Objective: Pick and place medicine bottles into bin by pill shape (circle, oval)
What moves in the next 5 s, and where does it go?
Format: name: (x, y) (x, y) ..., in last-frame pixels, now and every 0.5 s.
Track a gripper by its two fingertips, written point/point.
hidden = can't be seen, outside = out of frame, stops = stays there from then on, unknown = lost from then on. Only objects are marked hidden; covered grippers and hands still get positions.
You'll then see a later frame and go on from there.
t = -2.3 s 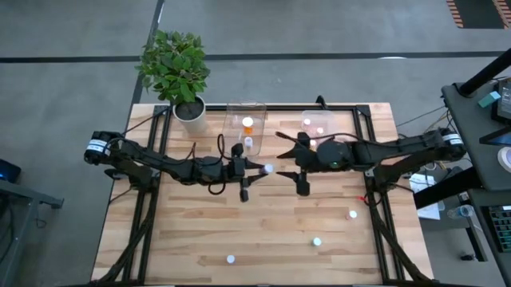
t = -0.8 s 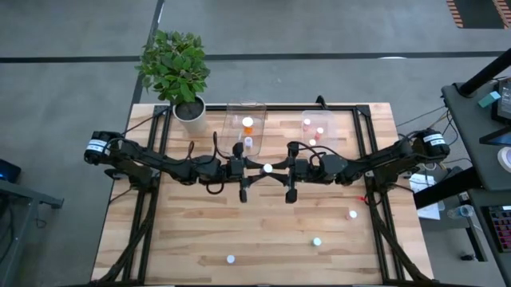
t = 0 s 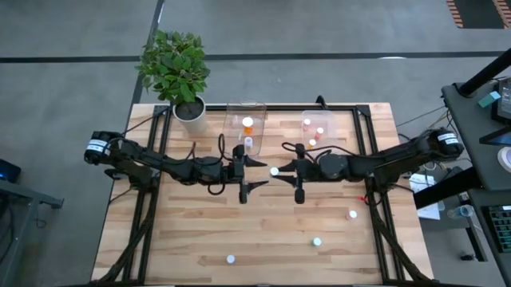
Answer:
blue-gray medicine bottle with white cap: (274, 172) (281, 176) (281, 176) (281, 176) (281, 176) (281, 176) (279, 175) (259, 154) (239, 135) stops
robot's left gripper: (267, 166)/(268, 181) (267, 166)/(268, 181) (268, 168)/(269, 183) (275, 168)/(277, 182) (282, 166)/(284, 180) (283, 171)/(284, 177) (282, 171)/(282, 176) (261, 150)/(263, 154) (237, 129)/(241, 132) stops
robot's right gripper: (273, 175)/(273, 171) (282, 179)/(283, 176) (282, 180)/(282, 177) (282, 180)/(282, 177) (282, 180)/(282, 177) (282, 180)/(282, 176) (281, 181)/(282, 172) (281, 173)/(283, 161) (281, 169)/(283, 158) stops

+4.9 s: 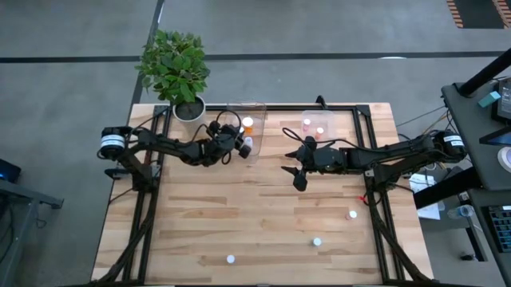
robot's left gripper: (239, 128)/(243, 131) (240, 125)/(243, 128) (240, 121)/(243, 124) (241, 123)/(245, 126) (241, 124)/(245, 126) (241, 124)/(246, 127) (241, 123)/(246, 126) (243, 119)/(248, 123) (253, 147)/(256, 155) (252, 150)/(253, 159) (247, 150)/(248, 158)
robot's right gripper: (281, 167)/(285, 156) (281, 163)/(284, 152) (285, 152)/(287, 140) (288, 141)/(291, 131) (288, 141)/(291, 131) (289, 142)/(292, 131) (289, 142)/(292, 131) (296, 149)/(300, 140) (295, 193)/(298, 186) (313, 238)/(323, 233) (313, 245)/(325, 240)

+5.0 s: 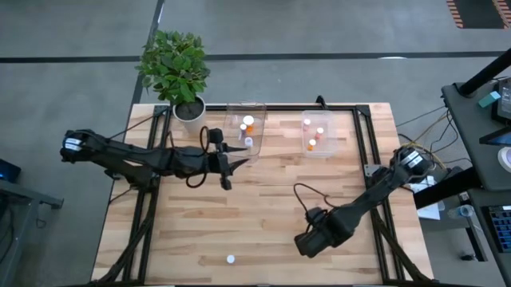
robot's left gripper: (247, 150)/(248, 158) (246, 150)/(247, 158) (245, 150)/(247, 158) (231, 146)/(233, 154) (222, 143)/(225, 151) stops
robot's right gripper: (313, 245)/(325, 240) (314, 243)/(323, 239) (316, 241)/(321, 238) (294, 204)/(298, 200) (258, 143)/(261, 138) (256, 121)/(259, 116) (255, 127)/(258, 122) (255, 128)/(257, 123) (255, 130)/(257, 126) stops

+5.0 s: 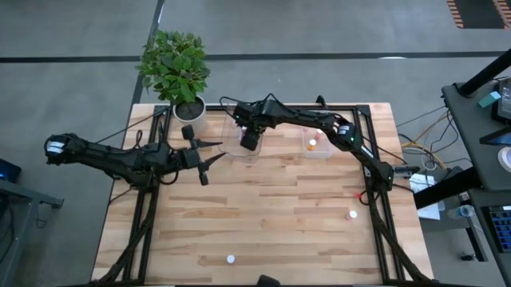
robot's right gripper: (252, 133)/(255, 126) (251, 126)/(256, 119) (272, 141)/(275, 136) (313, 199)/(315, 197) (340, 212)/(346, 208) (349, 215)/(362, 210) (347, 217)/(359, 211) (345, 218)/(357, 213) (347, 218)/(357, 214) (350, 217)/(355, 215) (329, 208)/(333, 206)

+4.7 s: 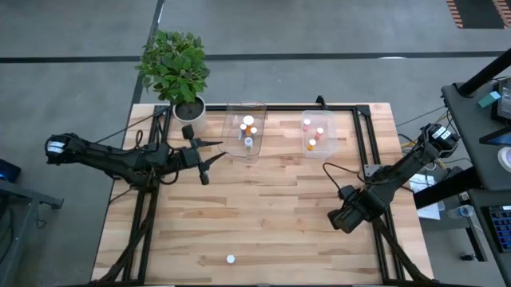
robot's left gripper: (223, 143)/(226, 151) (223, 143)/(226, 151) (223, 143)/(226, 151) (223, 143)/(226, 151) (223, 143)/(226, 151) (223, 143)/(226, 151) (223, 143)/(226, 151) (223, 143)/(226, 151) (223, 143)/(226, 151) (225, 145)/(228, 153) (236, 148)/(238, 157)
robot's right gripper: (347, 218)/(352, 216) (317, 196)/(322, 194) (306, 151)/(310, 148) (317, 120)/(322, 117) (325, 114)/(329, 111) (321, 119)/(325, 116) (320, 121)/(323, 118) (318, 122)/(323, 118) (320, 116)/(325, 112) (310, 125)/(314, 120) (298, 139)/(300, 134)

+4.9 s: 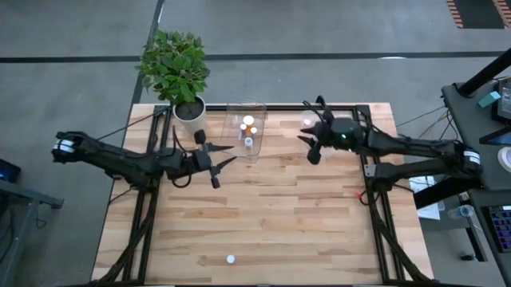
small white-capped medicine bottle: (231, 259) (231, 259) (231, 259) (231, 259) (231, 259) (231, 259) (233, 257) (236, 250) stops
robot's left gripper: (234, 147)/(236, 156) (247, 161)/(249, 169) (258, 184)/(261, 192) (235, 254)/(238, 262) (213, 260)/(214, 269) (214, 255)/(215, 264) (228, 254)/(230, 262) (232, 247)/(234, 255) (232, 246)/(234, 255) (235, 247)/(238, 260) (239, 246)/(241, 255)
robot's right gripper: (298, 136)/(300, 131) (304, 149)/(304, 145) (309, 149)/(310, 146) (309, 149)/(310, 145) (307, 149)/(308, 146) stops

